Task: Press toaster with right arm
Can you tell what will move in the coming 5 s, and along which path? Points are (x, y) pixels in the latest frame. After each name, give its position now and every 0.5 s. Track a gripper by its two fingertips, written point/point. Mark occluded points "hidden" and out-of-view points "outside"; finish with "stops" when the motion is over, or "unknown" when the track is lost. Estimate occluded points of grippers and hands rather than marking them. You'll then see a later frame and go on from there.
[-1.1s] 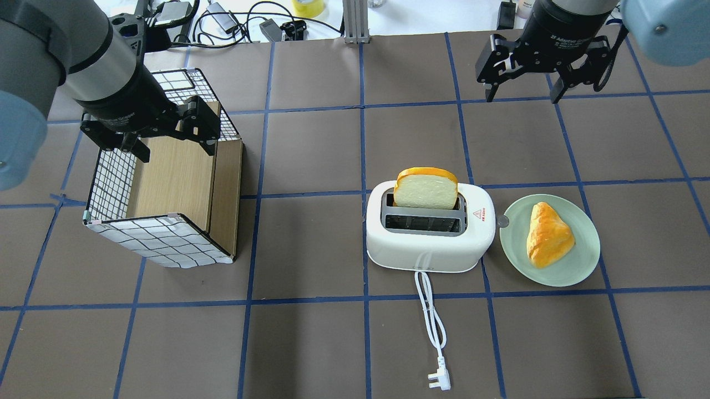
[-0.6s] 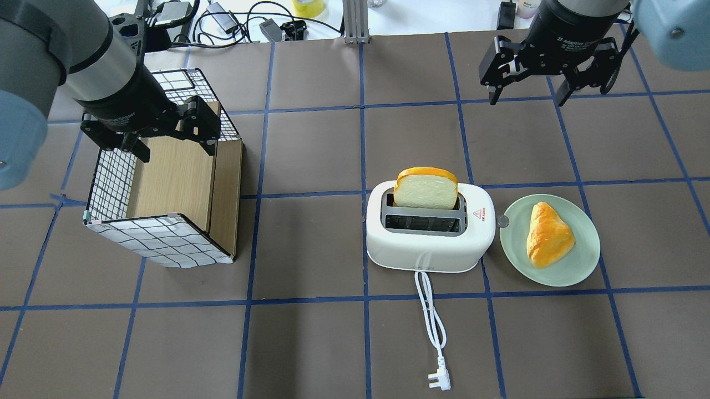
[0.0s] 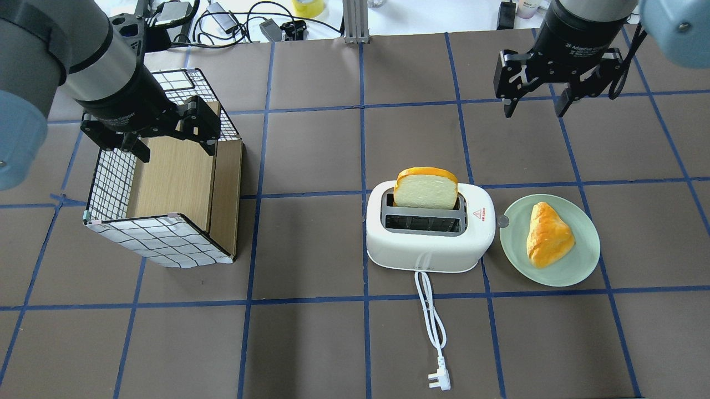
robot's right gripper: (506, 111)/(560, 111) (554, 133)/(558, 133) (552, 160)/(552, 160) (534, 192)/(534, 192) (523, 209)/(523, 209) (519, 212)/(520, 212) (516, 217)/(516, 217) (511, 217)/(511, 217) (506, 218)/(507, 218) stops

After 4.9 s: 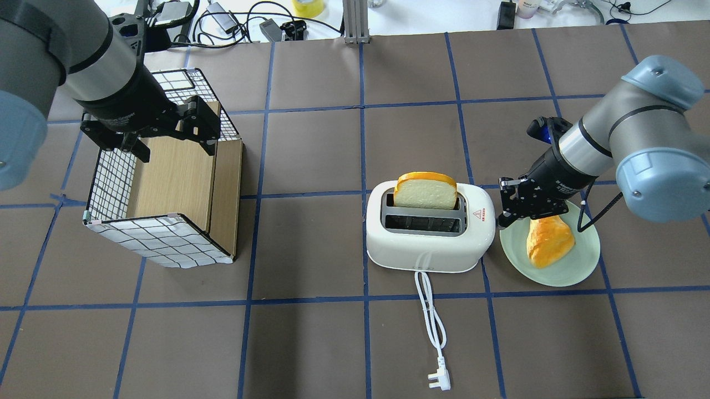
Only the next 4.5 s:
robot's right gripper: (503, 222)/(503, 222) (501, 223)/(501, 223) (500, 224)/(500, 224) (498, 227)/(499, 227) (501, 222)/(501, 222) (514, 198)/(514, 198) (542, 158)/(542, 158) (535, 126)/(535, 126) (509, 88)/(533, 89) (490, 63)/(551, 63)

